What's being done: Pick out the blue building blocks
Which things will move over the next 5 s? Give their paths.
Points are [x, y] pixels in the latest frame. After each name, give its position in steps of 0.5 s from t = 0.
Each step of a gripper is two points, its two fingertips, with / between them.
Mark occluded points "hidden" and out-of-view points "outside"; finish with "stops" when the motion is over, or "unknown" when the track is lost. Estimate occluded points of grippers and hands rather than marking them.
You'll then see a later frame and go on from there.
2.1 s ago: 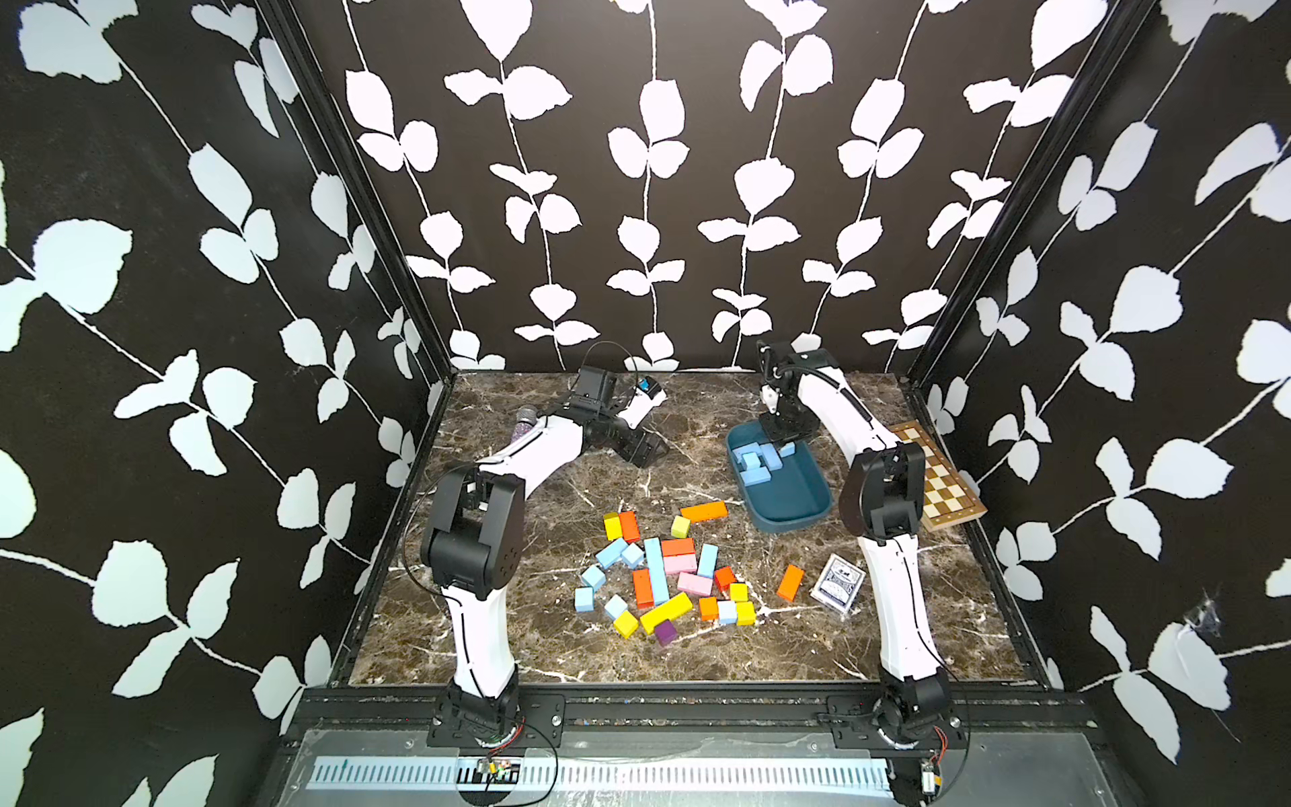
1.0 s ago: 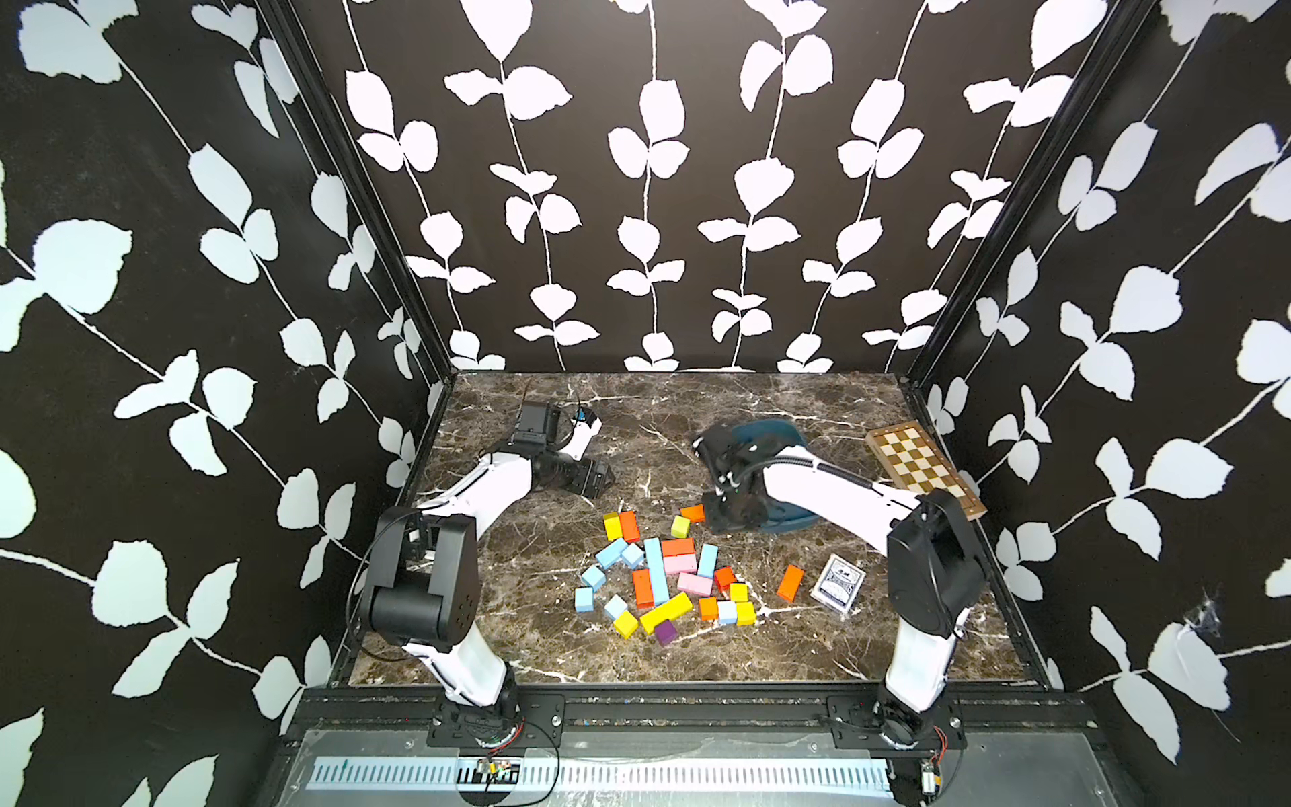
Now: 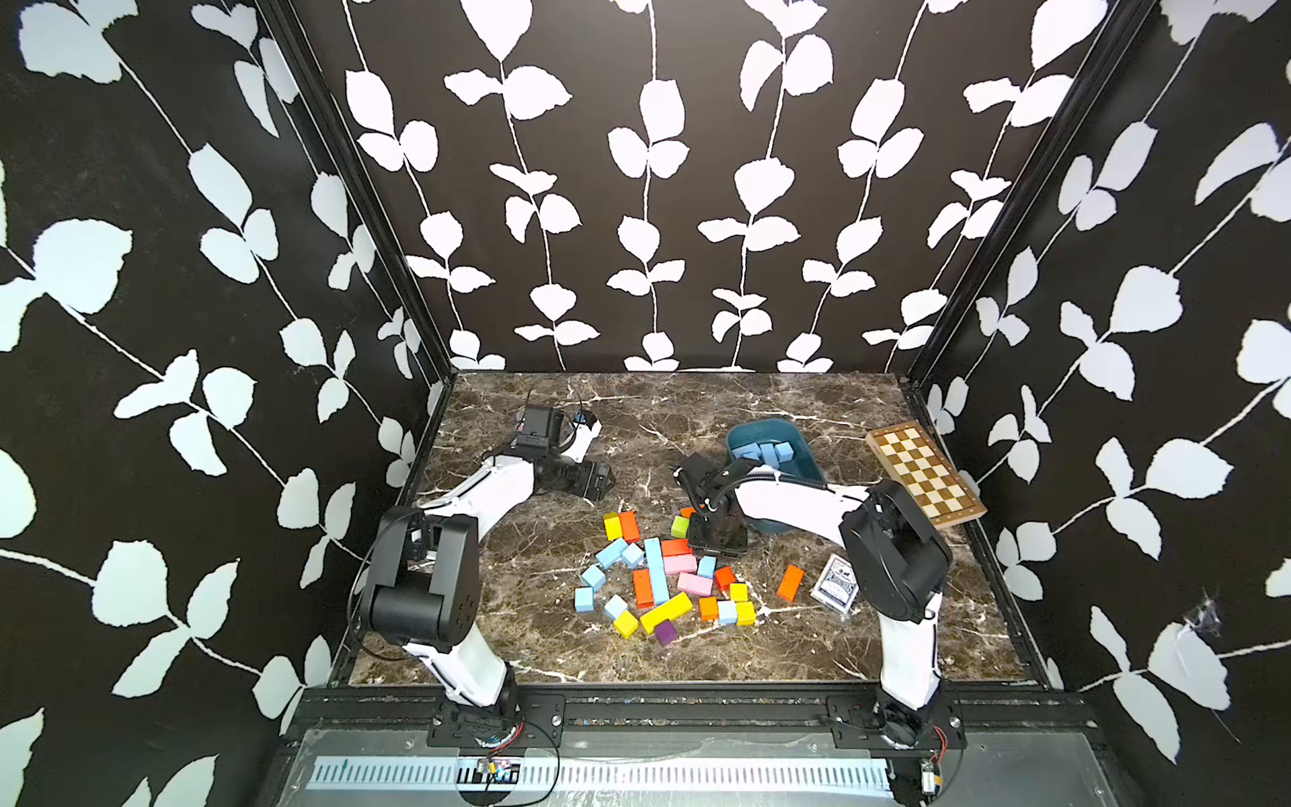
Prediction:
light blue rectangular block: [708, 559] [708, 536] [748, 502] [764, 485] [759, 484] [758, 487] hidden hidden hidden [758, 488] [758, 488]
robot's left gripper: [580, 472]/[614, 482] [581, 470]/[614, 480] [590, 448]/[622, 460] [593, 449]/[625, 461] [592, 448]/[624, 460] [592, 448]/[624, 461] [585, 462]/[618, 474] [555, 477]/[591, 488] stops
robot's right gripper: [700, 556]/[715, 559] [702, 548]/[713, 550] [750, 471]/[760, 477] [767, 475]/[774, 484] [763, 475]/[767, 484] [760, 473]/[771, 493] [737, 456]/[754, 469] [672, 529]/[690, 530] [662, 570]/[681, 567] [655, 579]/[675, 574] [647, 585]/[668, 577]

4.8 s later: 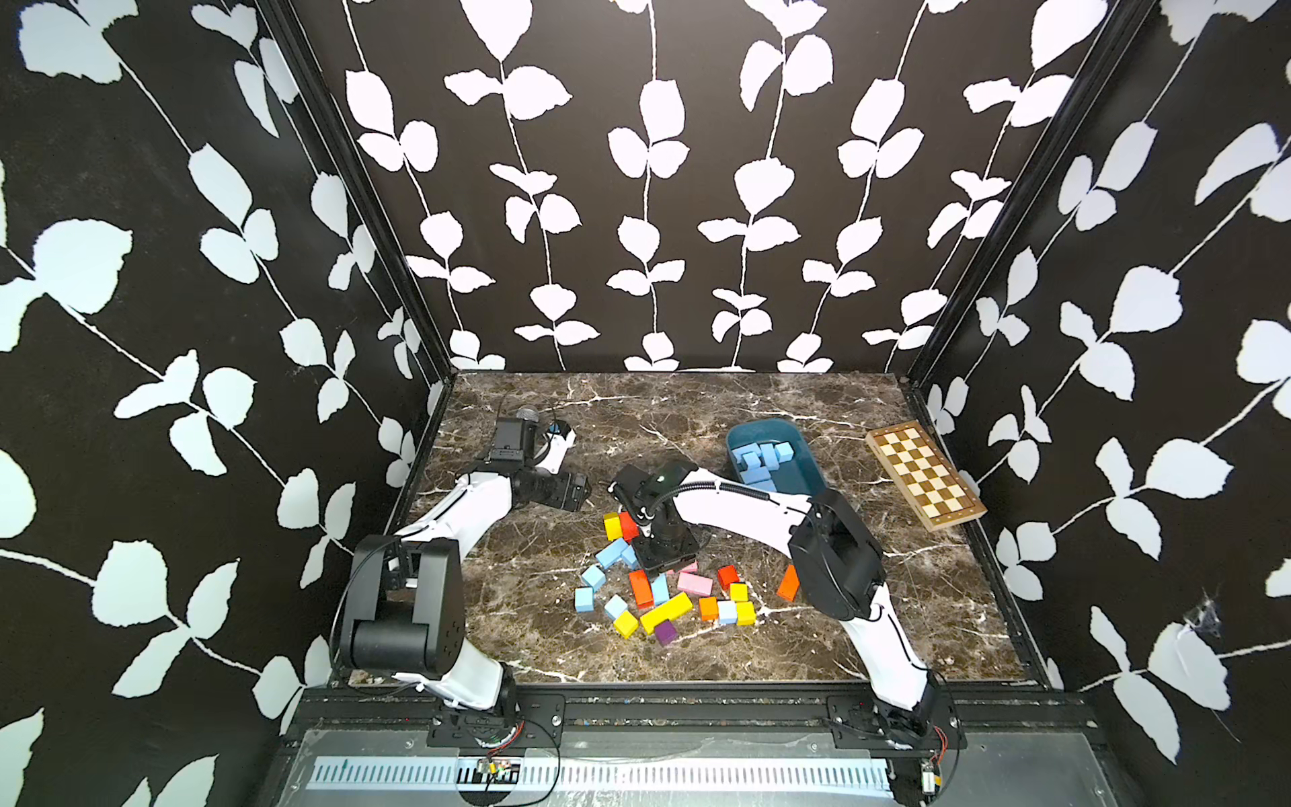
light blue rectangular block: [660, 587] [660, 587] [666, 572] [692, 516] [776, 495] [788, 469] [790, 480] [781, 480] stops
robot's left gripper: [553, 482]/[588, 491] [553, 481]/[589, 490] [555, 481]/[590, 490] [586, 454]/[618, 470] [605, 444]/[635, 461] stops
robot's right gripper: [649, 581]/[670, 574] [647, 591]/[667, 583] [653, 588]/[665, 583] [692, 492]/[704, 495] [781, 486]/[790, 494] [779, 463]/[789, 467] [782, 475]/[794, 475] [774, 475]/[792, 473] stops

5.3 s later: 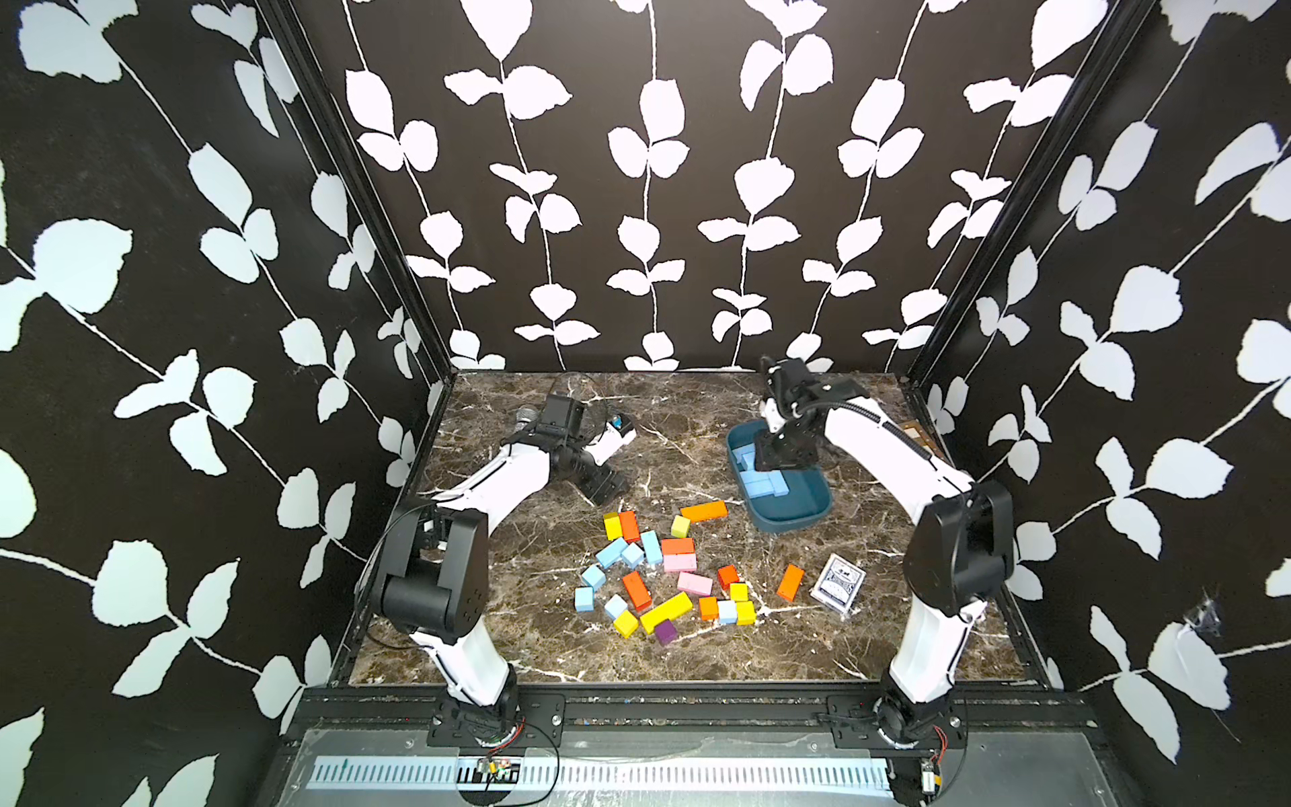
light blue cube: [593, 577] [593, 577] [593, 577] [593, 577] [598, 575] [631, 530] [648, 491] [655, 472] [675, 472] [753, 471] [792, 470]
robot's left gripper: [604, 465]/[627, 490] [598, 552]/[585, 582] [600, 564]/[580, 586] [606, 563]/[587, 582] [605, 567]/[593, 578] [632, 524]/[627, 538] [651, 476]/[651, 490] [658, 469]/[658, 483] [659, 456]/[661, 493] [651, 457]/[656, 497] [648, 460]/[653, 500]
robot's right gripper: [754, 467]/[774, 468] [699, 492]/[718, 494] [693, 496]/[711, 499] [690, 506]/[709, 509] [689, 505]/[707, 507] [676, 487]/[695, 492] [661, 480]/[678, 486] [654, 476]/[669, 482] [668, 473]/[677, 476] [785, 463]/[796, 463] [784, 468]/[795, 467]

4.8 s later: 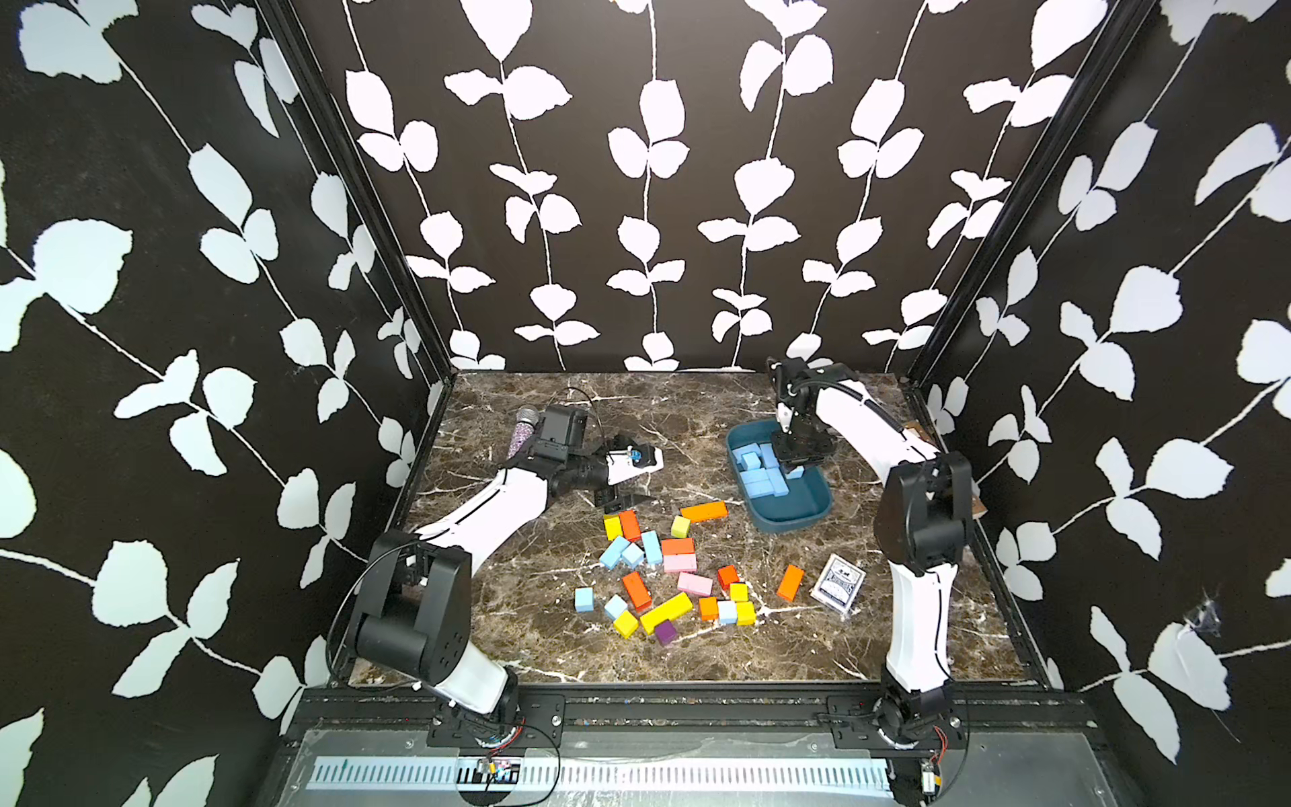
light blue cube: [583, 599] [583, 599] [583, 599] [583, 599] [583, 599] [584, 598] [599, 576] [623, 538] [656, 484] [666, 470] [674, 460]
robot's left gripper: [649, 458]/[654, 497] [647, 462]/[652, 501] [646, 467]/[651, 505] [632, 486]/[628, 524] [599, 553]/[583, 587] [592, 582]/[581, 614] [591, 584]/[587, 598] [625, 520]/[624, 534] [654, 480]/[655, 494] [663, 467]/[665, 481] [670, 456]/[673, 470]
robot's right gripper: [787, 469]/[799, 468] [785, 467]/[796, 465] [782, 468]/[802, 465] [773, 455]/[791, 456] [719, 478]/[735, 481] [715, 490]/[732, 493] [714, 489]/[730, 492] [700, 464]/[716, 468] [687, 451]/[702, 456] [682, 444]/[696, 449] [675, 449]/[687, 455]

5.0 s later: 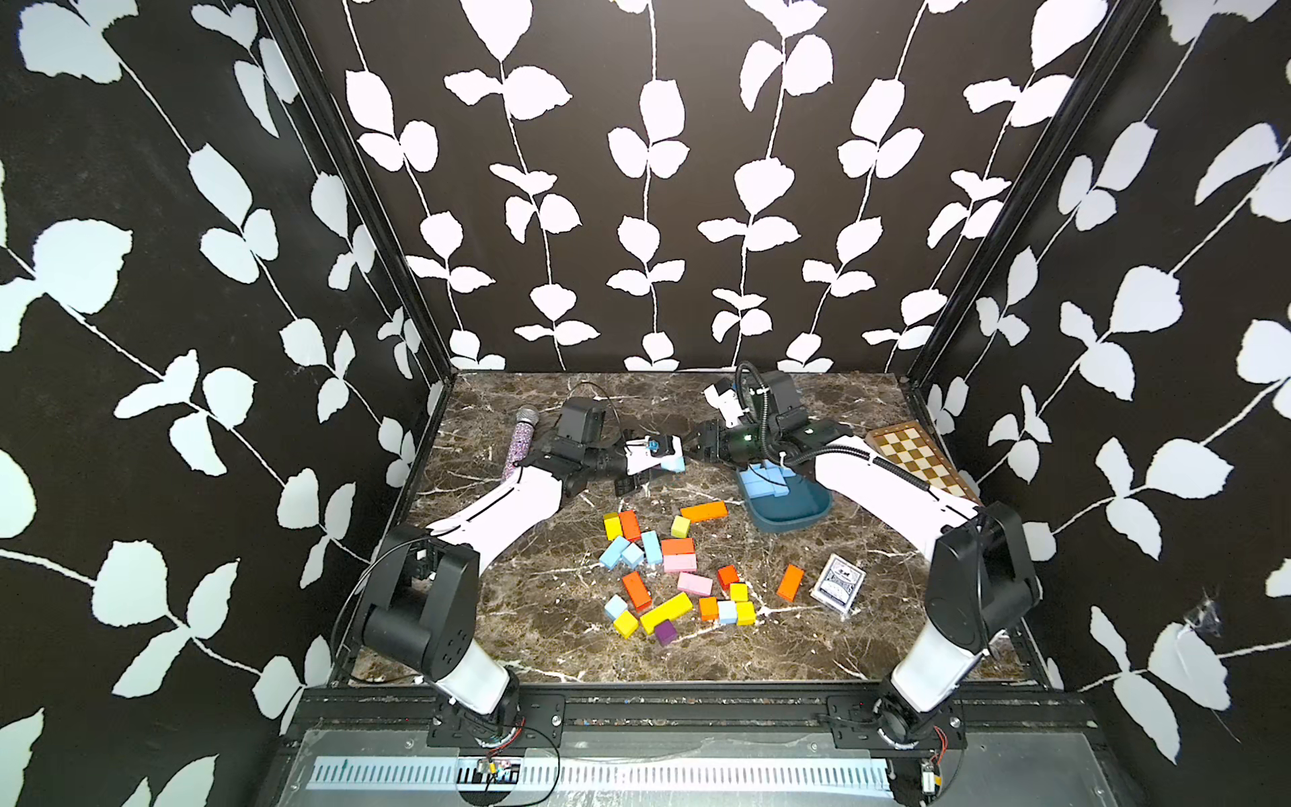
light blue cube: [674, 460] [676, 458] [714, 458] [785, 474] [795, 481] [795, 484] [799, 486] hidden hidden hidden hidden
robot's left gripper: [670, 456]/[673, 470] [675, 449]/[678, 464] [674, 436]/[682, 473] [671, 445]/[677, 482] [668, 454]/[673, 490] [666, 462]/[670, 499] [660, 476]/[662, 513] [628, 523]/[612, 556] [625, 538]/[601, 565] stops
robot's right gripper: [675, 449]/[687, 455] [672, 452]/[679, 456] [713, 452]/[721, 455] [784, 465]/[795, 465] [786, 479]/[797, 478] [785, 479]/[802, 477] [764, 467]/[782, 466] [714, 486]/[729, 489] [696, 492]/[711, 495] stops

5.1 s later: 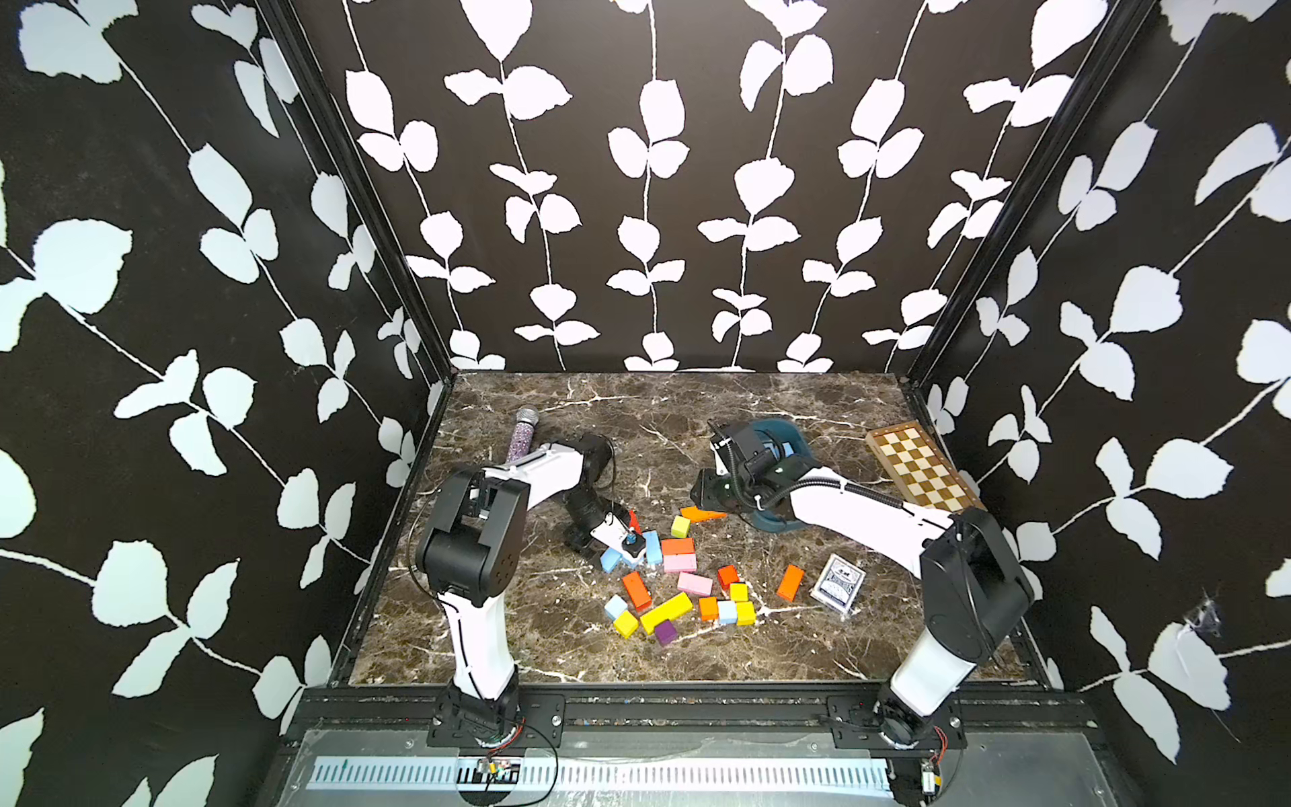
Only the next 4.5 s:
light blue rectangular block: [613, 553] [613, 556] [624, 531] [645, 486] [653, 476] [682, 473] [737, 476] [761, 488] stops
robot's left gripper: [623, 545]/[602, 570] [623, 547]/[605, 571] [627, 529]/[617, 555] [647, 466]/[650, 494] [655, 458]/[659, 486] stops
robot's right gripper: [691, 494]/[706, 497] [692, 492]/[707, 495] [687, 483]/[702, 487] [665, 478]/[677, 483] [654, 467]/[664, 473] [656, 468]/[660, 470] [753, 454]/[756, 456] [749, 484]/[753, 486] stops

